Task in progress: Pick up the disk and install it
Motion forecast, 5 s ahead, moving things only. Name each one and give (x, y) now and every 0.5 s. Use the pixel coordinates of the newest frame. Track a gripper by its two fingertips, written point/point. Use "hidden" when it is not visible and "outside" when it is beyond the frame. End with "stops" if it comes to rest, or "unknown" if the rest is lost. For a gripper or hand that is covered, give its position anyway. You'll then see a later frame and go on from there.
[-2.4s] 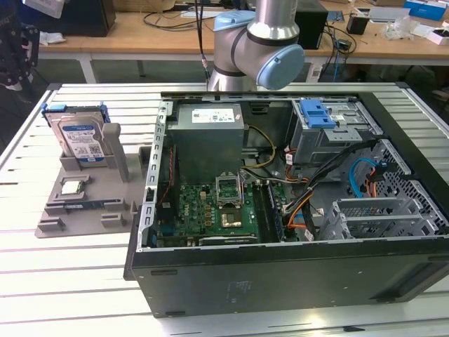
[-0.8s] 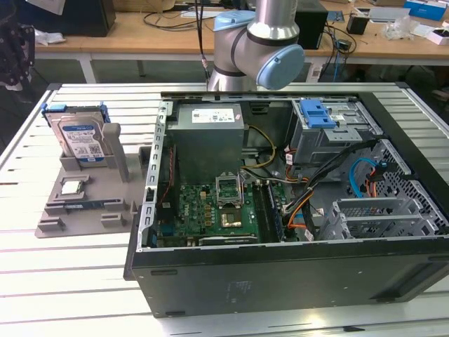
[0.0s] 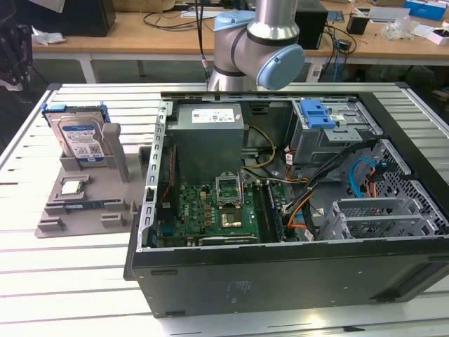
gripper: (30, 101)/(30, 102) (30, 102)/(30, 102) (30, 102)/(30, 102) (33, 97)/(27, 106) (34, 93)/(24, 109) (34, 92)/(24, 109) (38, 87)/(28, 102) (46, 75)/(38, 89) (49, 71)/(41, 84) (51, 69)/(43, 82) (52, 68)/(44, 81)

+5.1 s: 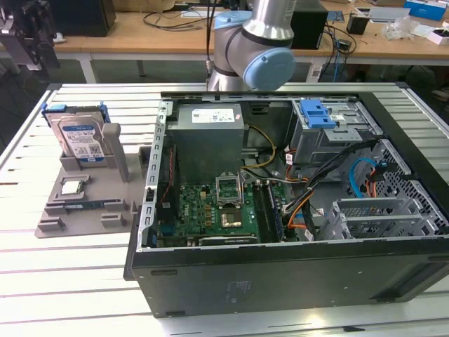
gripper: (53, 68)/(45, 81) (56, 69)/(48, 82) (56, 74)/(49, 87) (54, 84)/(46, 98) (59, 91)/(52, 105) (62, 98)/(56, 112) (63, 104)/(58, 118) (66, 109)/(61, 123) (68, 114)/(64, 128) (70, 120)/(66, 134) (70, 120)/(66, 134)

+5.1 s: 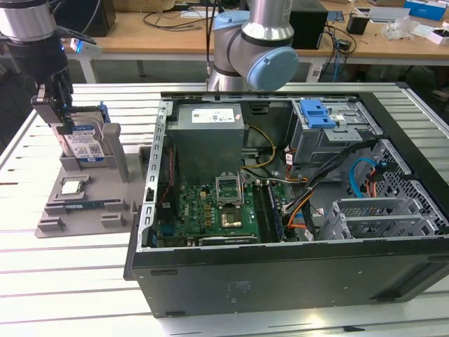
hard disk in blue caddy: (81, 136) (82, 135) (82, 134) (82, 134) (82, 134) (82, 134) (81, 131) (79, 126) (77, 122) (74, 115) (72, 107)
gripper: (70, 120)/(66, 134) (70, 123)/(67, 132) (70, 123)/(68, 132) (70, 124)/(68, 132) (70, 124)/(68, 132) (70, 124)/(68, 132) (69, 120)/(66, 128) (67, 116)/(64, 124) (66, 113)/(63, 121) (64, 109)/(61, 117) (62, 104)/(59, 112)

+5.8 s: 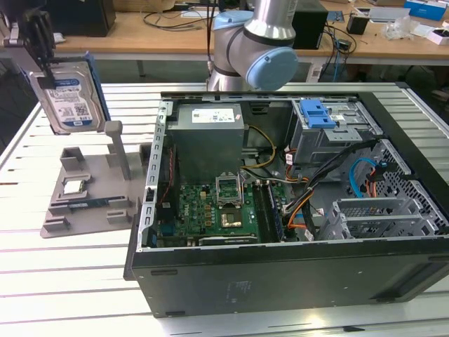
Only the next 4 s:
hard disk in blue caddy: (68, 95) (66, 90) (63, 84) (61, 77) (58, 72) (56, 65) (54, 58) (51, 53) (49, 46)
gripper: (53, 79)/(49, 87) (51, 74)/(47, 82) (48, 68)/(45, 76) (46, 62)/(42, 70) (44, 56)/(40, 64) (41, 48)/(36, 56) (38, 42)/(34, 49) (35, 34)/(30, 41) (33, 29)/(28, 36)

